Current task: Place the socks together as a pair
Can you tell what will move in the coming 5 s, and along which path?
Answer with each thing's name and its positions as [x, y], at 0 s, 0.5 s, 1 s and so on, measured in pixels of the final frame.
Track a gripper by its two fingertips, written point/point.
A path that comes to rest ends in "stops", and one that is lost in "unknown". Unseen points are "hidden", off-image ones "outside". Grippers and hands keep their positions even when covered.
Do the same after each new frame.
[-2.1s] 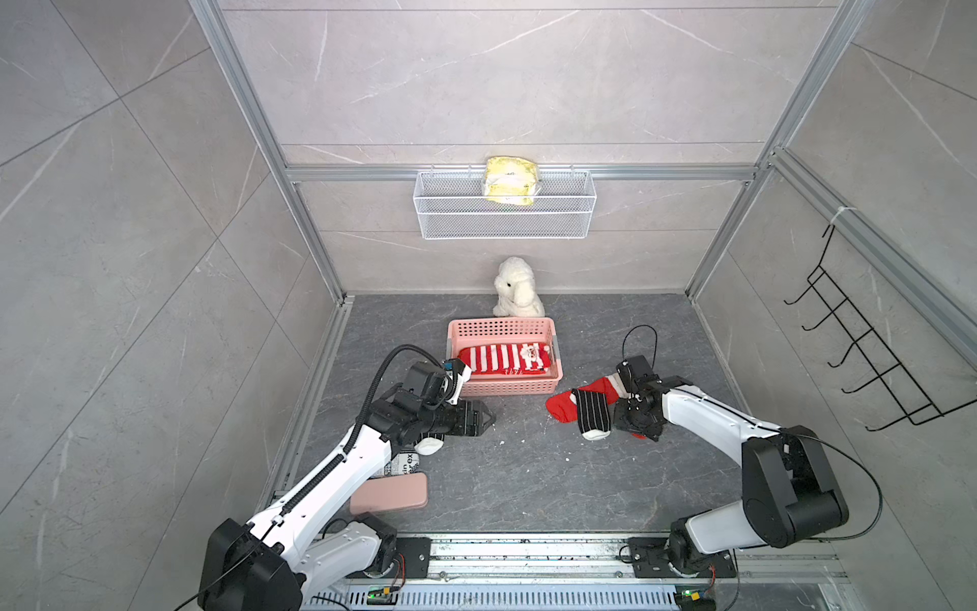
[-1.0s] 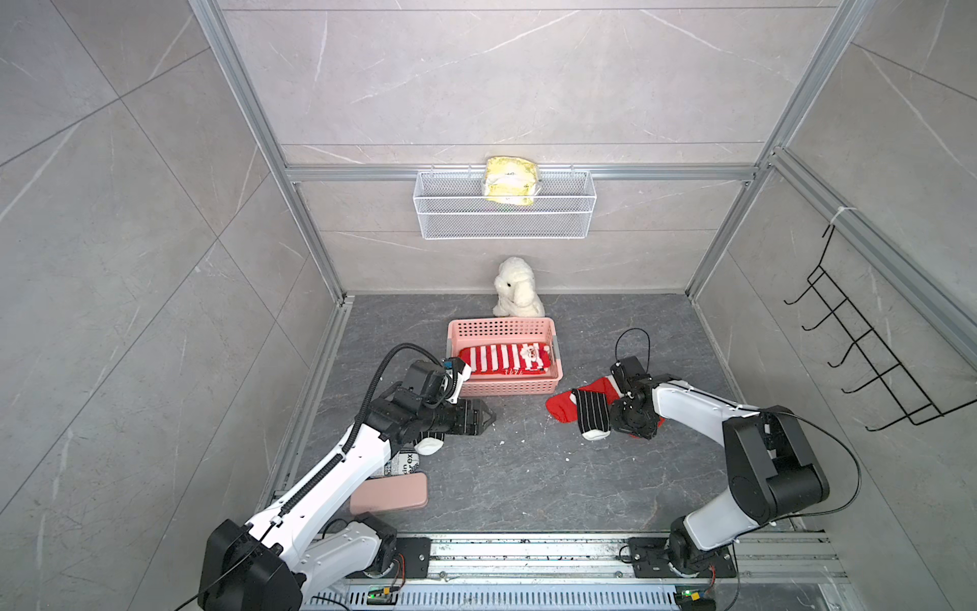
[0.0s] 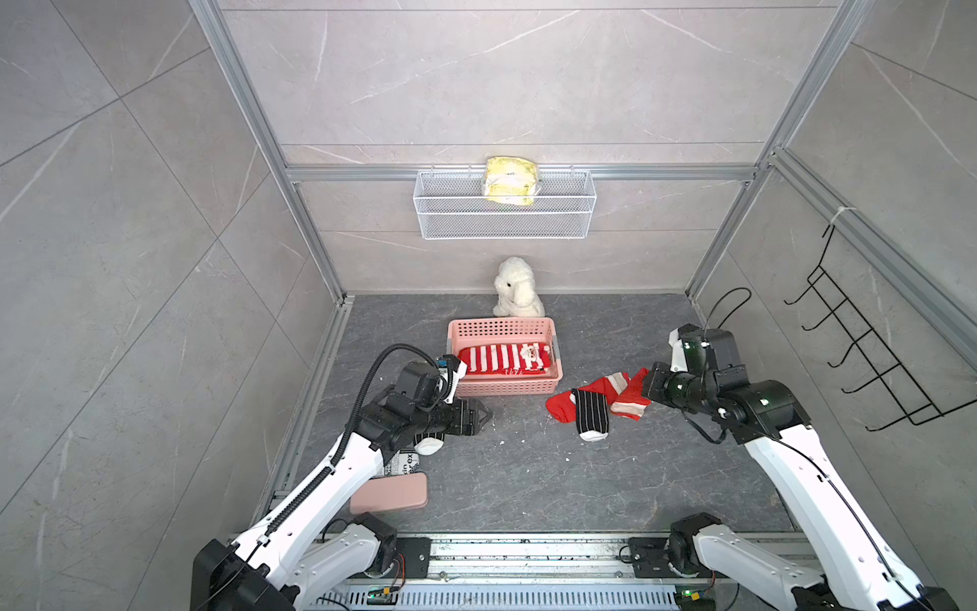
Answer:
red Santa snowflake sock: [632, 394] [607, 407] [624, 420] [596, 447] [516, 463] stops
left gripper: [485, 428]/[492, 414] [481, 426]/[487, 411] [478, 425]/[484, 409] [473, 424]/[479, 408] [459, 417]/[464, 400] [459, 440]/[465, 423] [471, 471]/[475, 455] [486, 479]/[489, 461] [487, 477]/[491, 463] stops
right gripper: [643, 388]/[644, 380] [621, 396]/[622, 389] [623, 412]/[624, 405] [563, 441]/[563, 433] [475, 457]/[475, 449] [521, 451]/[521, 442] [563, 455]/[562, 438] [565, 458]/[562, 438] [568, 458]/[566, 447] [569, 464]/[568, 454] [569, 470]/[569, 461]

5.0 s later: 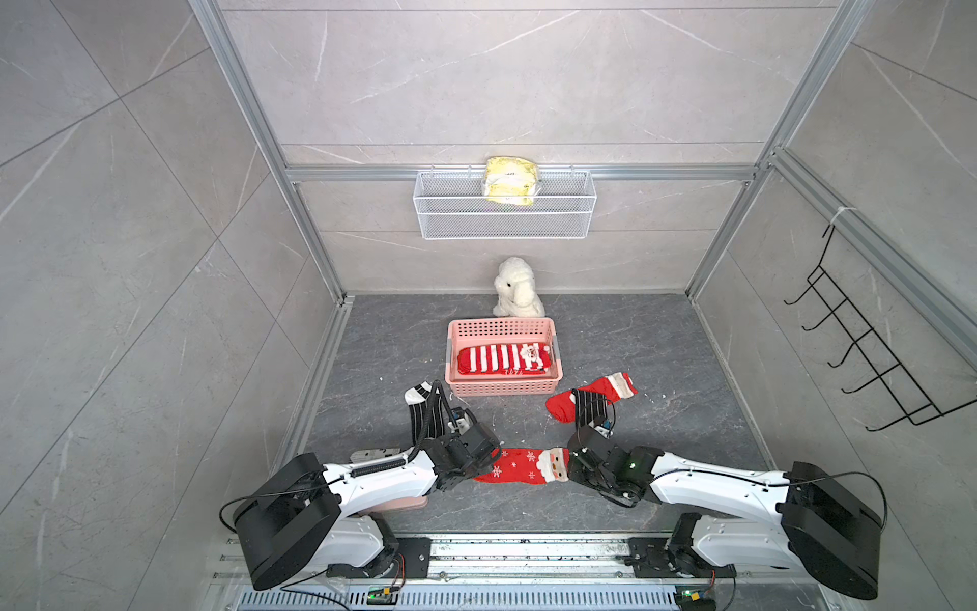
red Santa snowflake sock: [589, 396] [589, 396] [589, 396] [589, 396] [589, 396] [587, 396] [601, 368] [605, 346] [563, 381] [535, 407] [528, 417]
black pinstriped sock: [592, 414] [592, 414] [592, 414] [592, 414] [592, 414] [590, 414] [608, 394] [611, 375] [611, 368] [611, 368] hidden
left gripper: [485, 470]/[489, 463] [484, 469]/[489, 455] [508, 443]/[513, 420] [509, 446]/[516, 420] [511, 452]/[520, 425] [511, 454]/[522, 426] [511, 454]/[522, 426] [509, 459]/[525, 432] [503, 459]/[523, 435] [501, 412]/[494, 385] [512, 397]/[499, 381]
right gripper: [569, 470]/[569, 461] [583, 441]/[580, 422] [624, 417]/[618, 401] [632, 406]/[625, 391] [631, 400]/[624, 385] [624, 390]/[623, 381] [624, 348]/[625, 341] [616, 321]/[618, 315] [577, 357]/[578, 352] [547, 387]/[548, 382] [535, 397]/[536, 393]

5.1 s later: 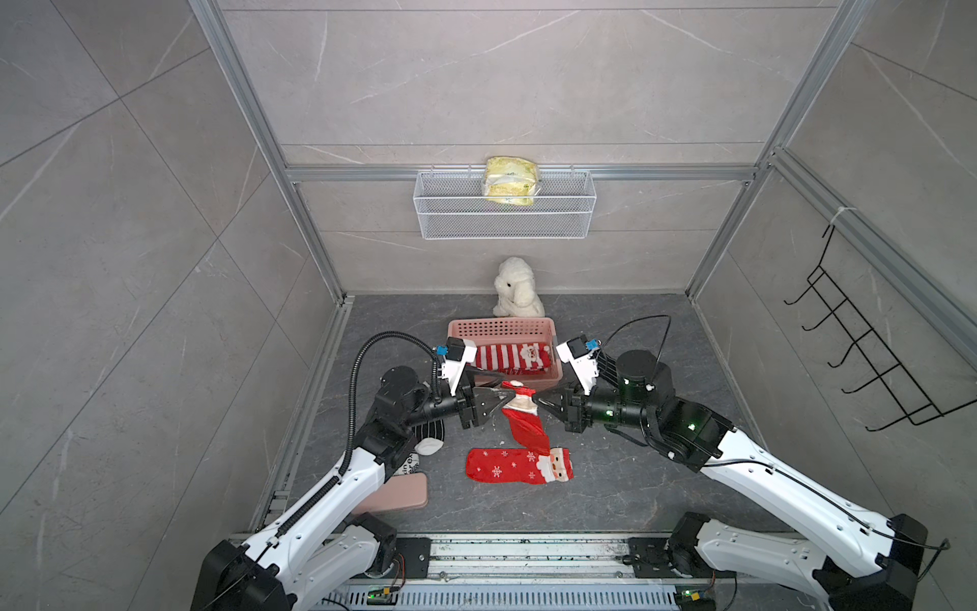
red Santa snowflake sock: [527, 419] [528, 412] [524, 412] [490, 409] [466, 423] [486, 459] [496, 467] stops
left gripper: [514, 396]/[502, 383] [518, 397]/[511, 390] [516, 396]/[513, 392] [482, 394]/[479, 389] [477, 409]/[474, 403] [547, 465]/[554, 442] [503, 459]/[509, 434] [455, 452]/[458, 433] stops
right gripper: [533, 399]/[534, 394] [535, 393]/[536, 389] [533, 392]/[536, 384] [539, 396]/[539, 385] [563, 415]/[559, 401] [580, 436]/[577, 417] [573, 470]/[569, 452] [551, 503]/[546, 484] [540, 507]/[536, 487] [529, 511]/[526, 491] [525, 512]/[523, 492]

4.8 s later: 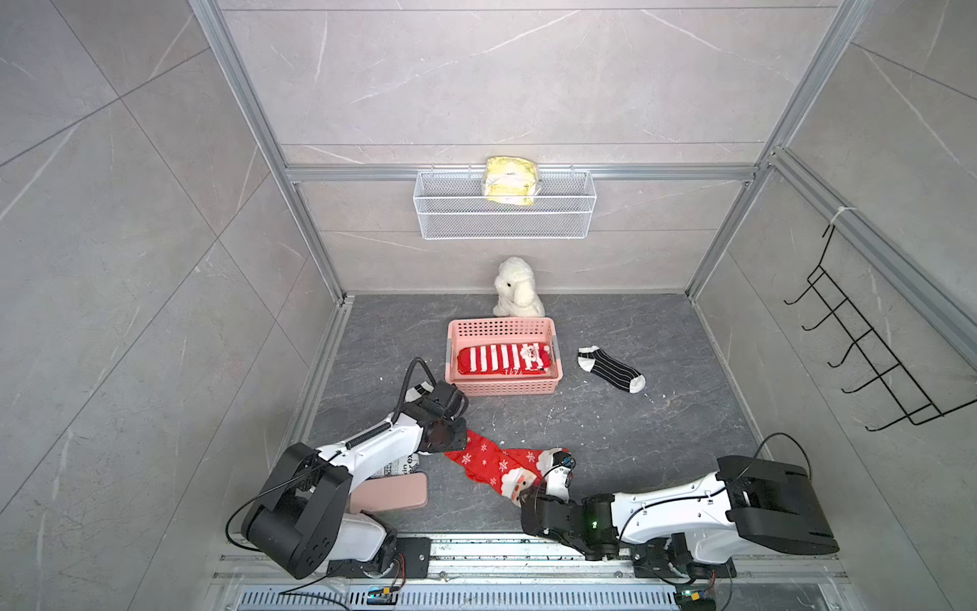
red Santa snowflake sock: [496, 467] [496, 467] [495, 466] [495, 462] [498, 455] [502, 449] [503, 448] [505, 438] [516, 450] [519, 459] [519, 461]
left gripper: [453, 452]/[464, 435] [452, 451]/[464, 435] [454, 447]/[462, 438] [454, 442]/[459, 436] [455, 441]/[459, 434] [459, 445]/[464, 438] [462, 445]/[465, 438] [460, 435]/[463, 429] [468, 453]/[470, 447] [470, 462]/[472, 456] [471, 464]/[473, 458]
right gripper: [525, 513]/[522, 492] [525, 509]/[525, 492] [524, 501]/[526, 490] [527, 489]/[530, 480] [533, 473]/[535, 463] [537, 458]/[539, 449] [539, 456]/[540, 447] [544, 452]/[545, 442] [561, 457]/[561, 448] [566, 464]/[566, 455] [565, 466]/[565, 458]

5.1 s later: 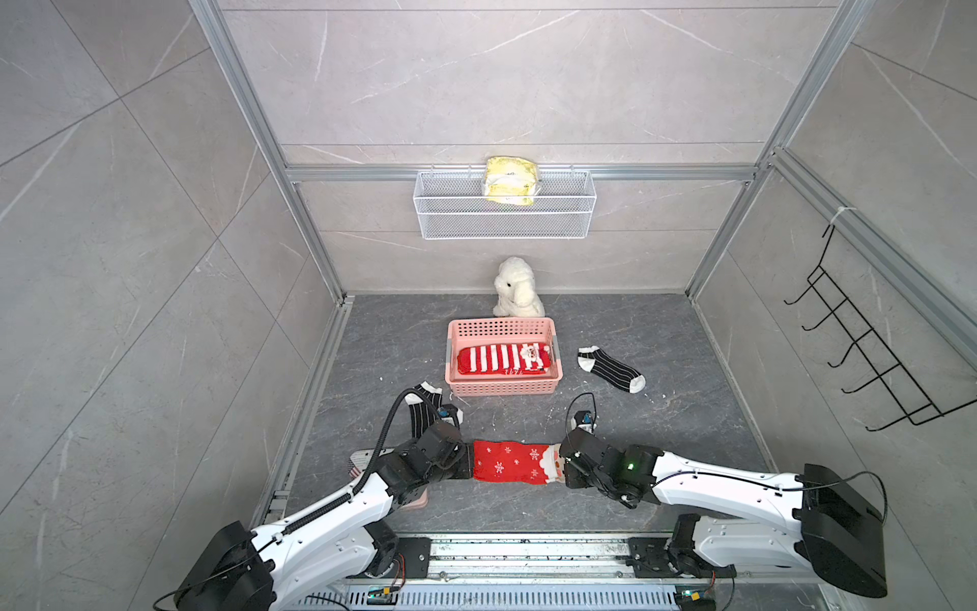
red Santa snowflake sock: [519, 466] [519, 466] [519, 466] [519, 466] [519, 466] [519, 466] [516, 437] [511, 388] [507, 353] stops
red Santa snowflake sock: [519, 461] [518, 463] [518, 464] [518, 464] [518, 464] [518, 464] [515, 435] [511, 385] [507, 350] stops
left gripper: [472, 464]/[473, 458] [472, 467]/[473, 460] [471, 472]/[472, 457] [471, 477]/[474, 454] [474, 480]/[477, 455] [475, 478]/[477, 457] [474, 443]/[475, 432] [472, 393]/[472, 384] [472, 353]/[473, 346] stops
right gripper: [565, 466]/[565, 458] [564, 467]/[564, 460] [563, 471]/[562, 456] [566, 477]/[565, 454] [562, 477]/[561, 453] [560, 474]/[559, 455] [558, 440]/[557, 431] [555, 391]/[555, 383] [544, 352]/[544, 344] [537, 345]/[537, 337] [536, 349]/[536, 339]

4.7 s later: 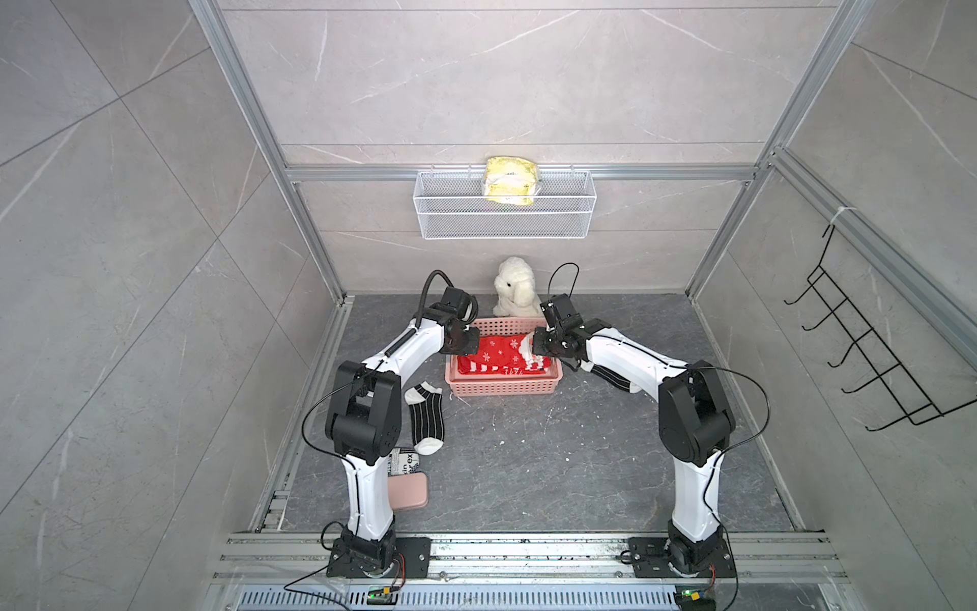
black pinstriped sock: [426, 419] [426, 419] [426, 419] [426, 419] [426, 419] [426, 419] [426, 419] [426, 416] [426, 408] [430, 404] [457, 418]
left gripper: [475, 348]/[476, 341] [475, 351]/[476, 342] [473, 353]/[478, 335] [465, 343]/[468, 325] [421, 366]/[430, 352] [406, 391]/[432, 378] [412, 395]/[433, 383] [417, 389]/[428, 384] [417, 382]/[426, 378] [421, 378]/[428, 374] [451, 392]/[457, 388]
right gripper: [536, 347]/[536, 339] [536, 350]/[536, 339] [534, 351]/[534, 332] [553, 353]/[553, 331] [593, 408]/[588, 389] [601, 431]/[597, 410] stops

